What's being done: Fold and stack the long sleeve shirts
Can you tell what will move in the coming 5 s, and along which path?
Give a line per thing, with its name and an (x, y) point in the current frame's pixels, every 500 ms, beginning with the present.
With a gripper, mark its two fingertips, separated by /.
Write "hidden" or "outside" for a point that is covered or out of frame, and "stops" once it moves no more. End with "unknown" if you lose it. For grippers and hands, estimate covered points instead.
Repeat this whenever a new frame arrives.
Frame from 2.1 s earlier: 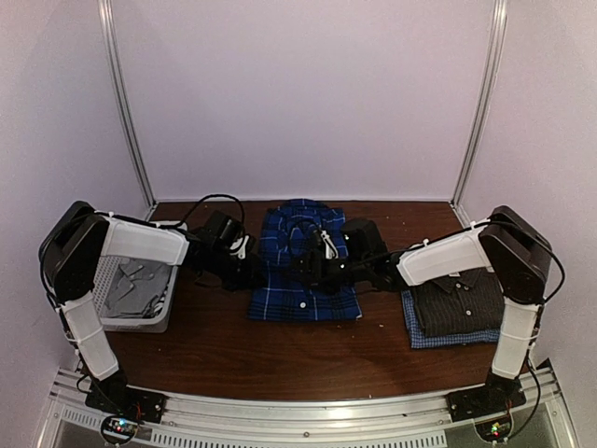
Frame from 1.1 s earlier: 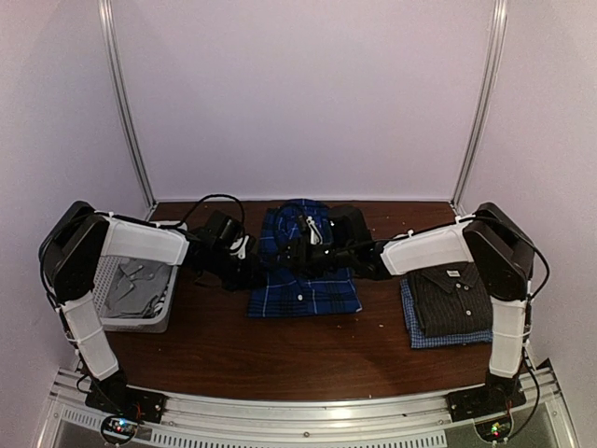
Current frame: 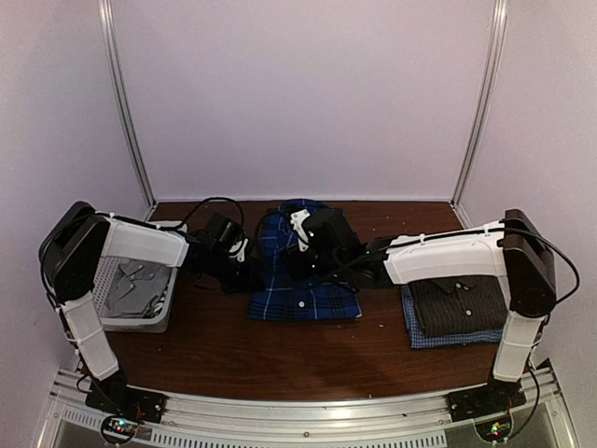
left gripper: (265, 285)/(264, 288) (266, 282)/(265, 286) (271, 270)/(269, 276) (271, 276)/(268, 281) (287, 270)/(282, 275) (300, 264)/(294, 269) (298, 257)/(292, 262) (297, 250)/(290, 255) (284, 241)/(279, 246) (264, 253)/(260, 259) (247, 296)/(244, 300)
right gripper: (283, 258)/(288, 271) (300, 257)/(304, 266) (299, 291)/(303, 299) (310, 276)/(314, 282) (320, 265)/(324, 271) (327, 257)/(331, 264) (319, 268)/(324, 275) (311, 278)/(317, 285) (323, 282)/(328, 289) (342, 288)/(346, 296) (348, 304)/(351, 312)

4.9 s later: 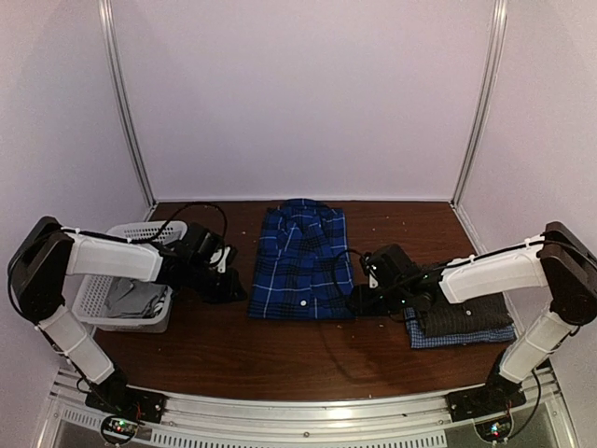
blue plaid shirt: (303, 263) (303, 263) (303, 263) (303, 263) (303, 264) (303, 265) (302, 273) (296, 287) (293, 272) (291, 268) (302, 302)
left gripper: (247, 294)/(243, 299) (247, 308)/(245, 313) (250, 310)/(248, 315) (250, 306)/(248, 312) (254, 311)/(252, 316) (255, 312)/(253, 317) (250, 320)/(249, 324) (236, 325)/(235, 329) (236, 274)/(235, 277) (252, 252)/(250, 255) (254, 287)/(252, 291)
right gripper: (348, 303)/(351, 311) (352, 311)/(354, 317) (352, 312)/(354, 317) (354, 313)/(354, 318) (354, 314)/(354, 319) (355, 315)/(356, 320) (358, 322)/(359, 327) (357, 322)/(358, 327) (350, 268)/(351, 273) (333, 241)/(335, 246) (336, 272)/(338, 277)

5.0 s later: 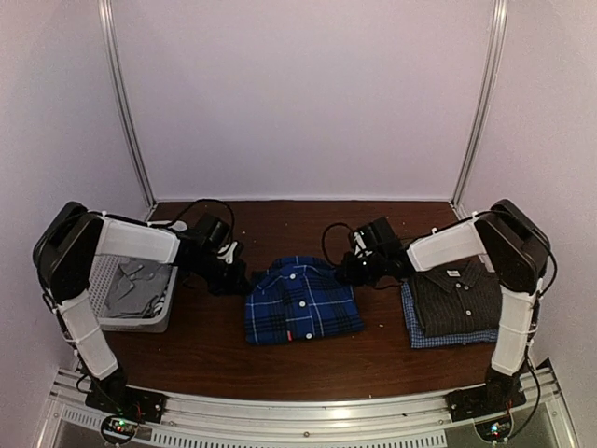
blue plaid shirt: (302, 302) (298, 315) (298, 306) (302, 305) stops
left gripper: (254, 287)/(252, 291) (244, 287)/(243, 290) (252, 274)/(250, 277) (253, 263)/(249, 267) (270, 272)/(266, 277) (280, 269)/(275, 273) (267, 253)/(261, 256) (267, 269)/(263, 273) (274, 274)/(270, 278) (276, 278)/(271, 282) (279, 282)/(273, 286)
right gripper: (336, 273)/(338, 277) (348, 276)/(350, 281) (351, 275)/(353, 280) (340, 259)/(343, 268) (314, 261)/(319, 269) (309, 273)/(314, 279) (317, 261)/(321, 267) (331, 269)/(334, 274) (344, 279)/(347, 284) (339, 280)/(342, 286) (333, 281)/(337, 288)

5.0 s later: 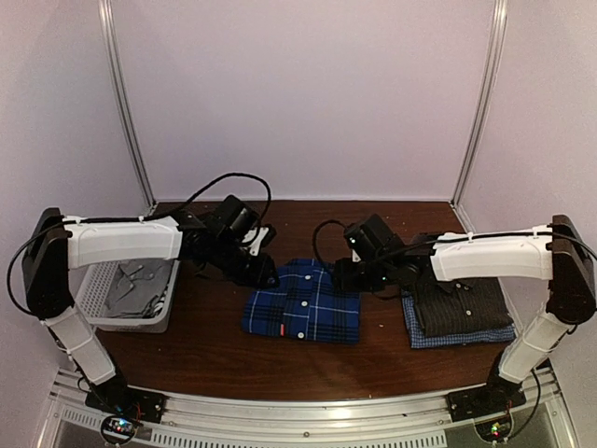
blue plaid shirt: (302, 303) (302, 303) (302, 303) (302, 303) (302, 304) (303, 304) (306, 305) (283, 306) (264, 304) (245, 290) (231, 275)
left gripper: (279, 282)/(273, 287) (289, 313)/(282, 319) (286, 317)/(280, 322) (263, 290)/(258, 295) (262, 297)/(258, 301) (263, 299)/(259, 304) (262, 300)/(258, 305) (238, 294)/(235, 299) (223, 286)/(220, 291) (223, 263)/(220, 268) (233, 245)/(229, 250)
right gripper: (333, 281)/(337, 288) (311, 301)/(317, 308) (318, 325)/(324, 332) (317, 308)/(323, 315) (306, 316)/(312, 323) (313, 313)/(319, 320) (324, 299)/(329, 307) (317, 303)/(321, 310) (300, 306)/(305, 313) (268, 303)/(272, 310) (246, 298)/(250, 305)

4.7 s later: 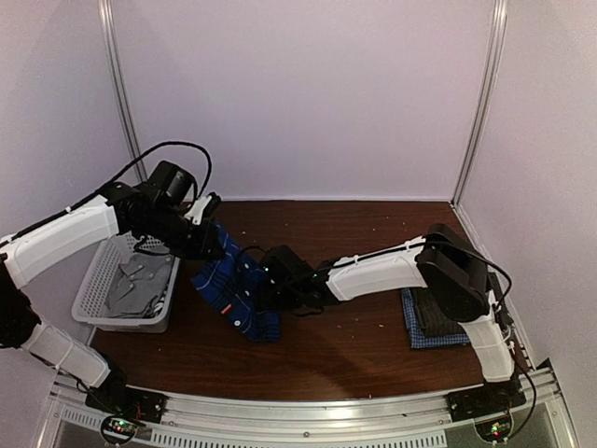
blue plaid shirt: (238, 284) (228, 270) (226, 265) (235, 271) (251, 281) (268, 291) (280, 298) (281, 298) (284, 299) stops
left gripper: (225, 253)/(221, 259) (237, 241)/(233, 246) (249, 236)/(244, 242) (260, 243)/(255, 249) (262, 253)/(257, 258) (261, 263)/(256, 269) (260, 270)/(256, 275) (259, 269)/(254, 275) (253, 268)/(249, 273) stops
right gripper: (256, 301)/(259, 308) (242, 297)/(245, 303) (241, 292)/(245, 299) (262, 288)/(267, 295) (288, 293)/(292, 302) (315, 302)/(317, 312) (332, 310)/(334, 320) (332, 312)/(334, 321) (333, 303)/(336, 314) (332, 295)/(335, 305) (326, 285)/(329, 293)

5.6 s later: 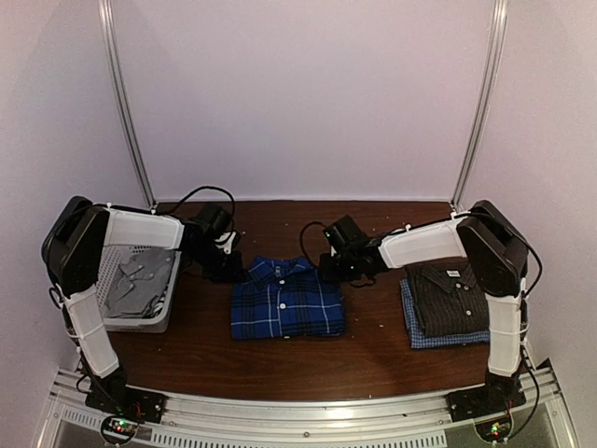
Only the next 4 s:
blue plaid shirt: (286, 300) (287, 297) (289, 296) (291, 296) (291, 297) (291, 297) (290, 298) (272, 304) (264, 305)
left gripper: (251, 276)/(247, 281) (252, 274)/(248, 279) (253, 270)/(249, 275) (252, 268)/(248, 273) (251, 279)/(247, 284) (251, 297)/(247, 302) (245, 307)/(242, 312) (223, 313)/(220, 319) (215, 312)/(212, 317)
right gripper: (319, 273)/(322, 278) (322, 262)/(325, 269) (328, 264)/(331, 270) (335, 267)/(338, 274) (341, 276)/(344, 283) (344, 292)/(347, 300) (356, 292)/(359, 302) (380, 301)/(383, 310) (390, 314)/(393, 322)

